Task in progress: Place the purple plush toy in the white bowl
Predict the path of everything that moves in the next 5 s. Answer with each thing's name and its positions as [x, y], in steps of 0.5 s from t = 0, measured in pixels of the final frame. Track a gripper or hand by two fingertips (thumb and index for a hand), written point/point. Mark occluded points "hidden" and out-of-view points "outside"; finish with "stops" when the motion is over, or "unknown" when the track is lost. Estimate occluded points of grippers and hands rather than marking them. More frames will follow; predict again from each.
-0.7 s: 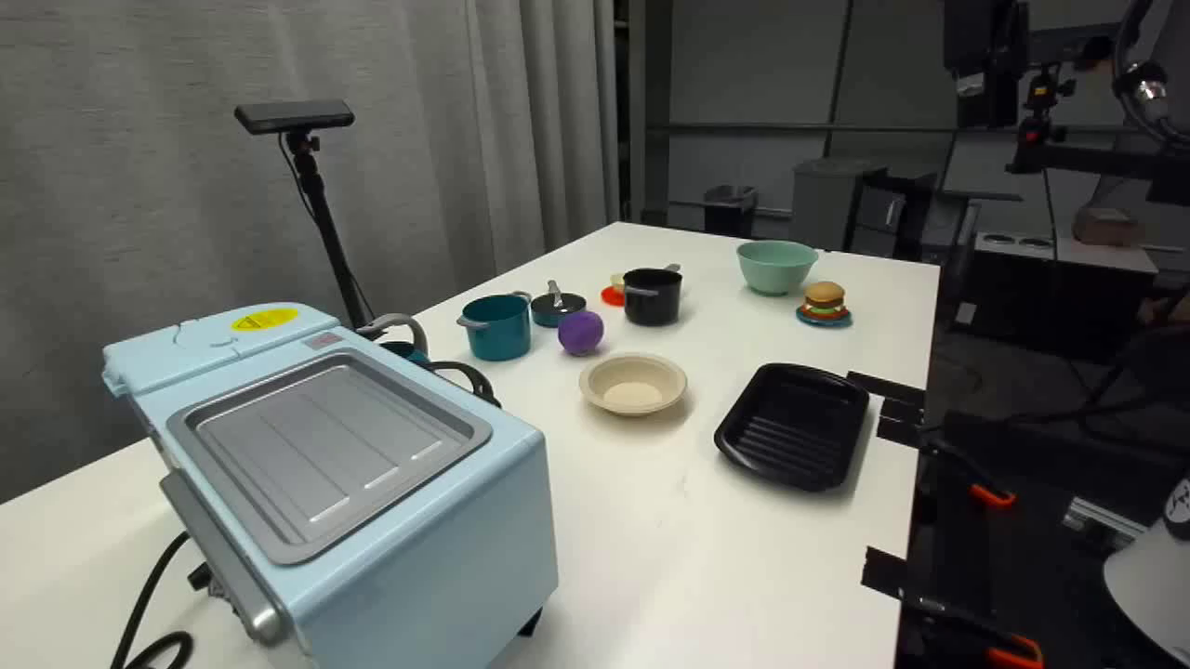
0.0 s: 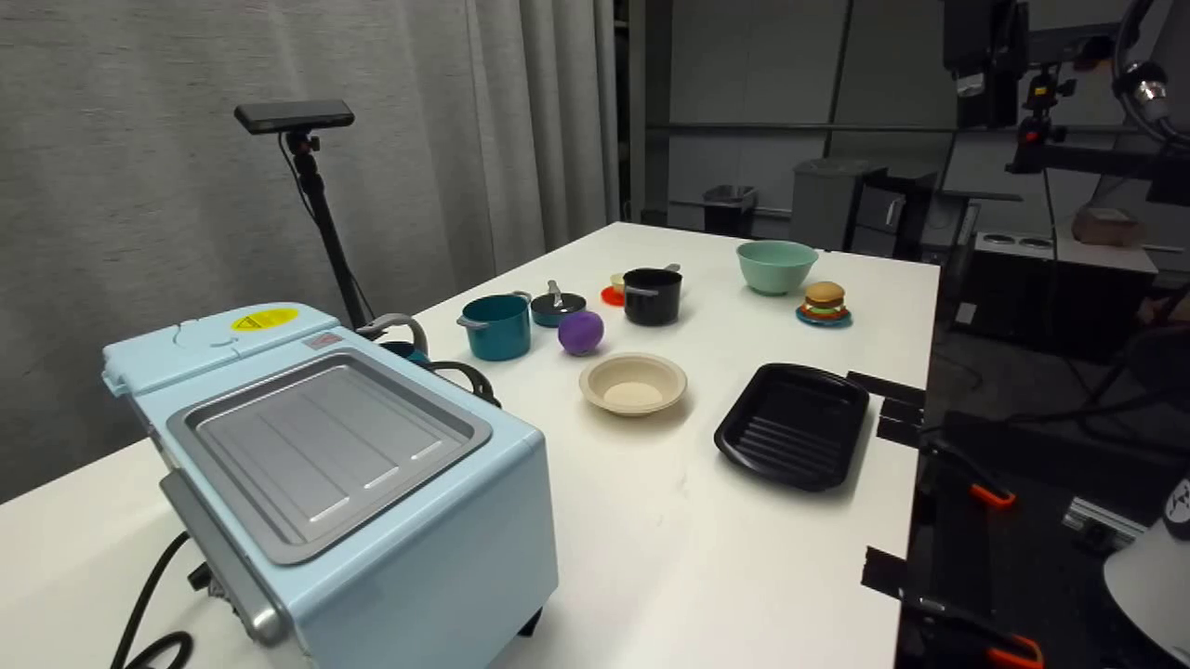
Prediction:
human hand: outside outside outside outside outside outside [1084, 286]/[1065, 294] [1079, 317]/[1058, 326] [1073, 344]/[1051, 354] [1070, 341]/[1050, 351] outside
gripper: [1001, 126]/[974, 127] [1001, 126]/[974, 127] [1001, 126]/[974, 127] [1001, 126]/[974, 127] [969, 129]/[940, 132] [799, 159]/[760, 167] [675, 203]/[633, 214] [626, 255]/[585, 269] [615, 302]/[577, 320] [600, 315]/[572, 328] [578, 319]/[569, 323]

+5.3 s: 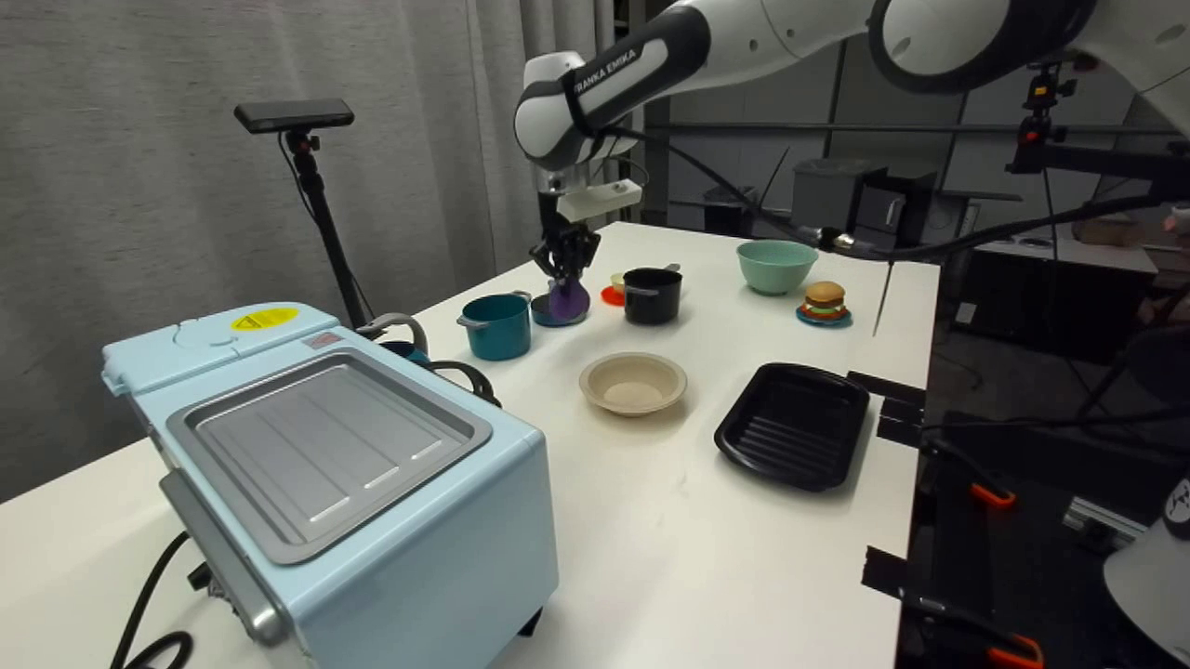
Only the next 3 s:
purple plush toy: [569, 299] [591, 266] [611, 286] [629, 332] [647, 378] stops
gripper: [575, 292]/[569, 295] [588, 238]/[581, 240] [641, 286]/[635, 289] [658, 348]/[653, 352] [656, 370]/[643, 386] [657, 352]/[629, 385] [660, 304]/[630, 331]

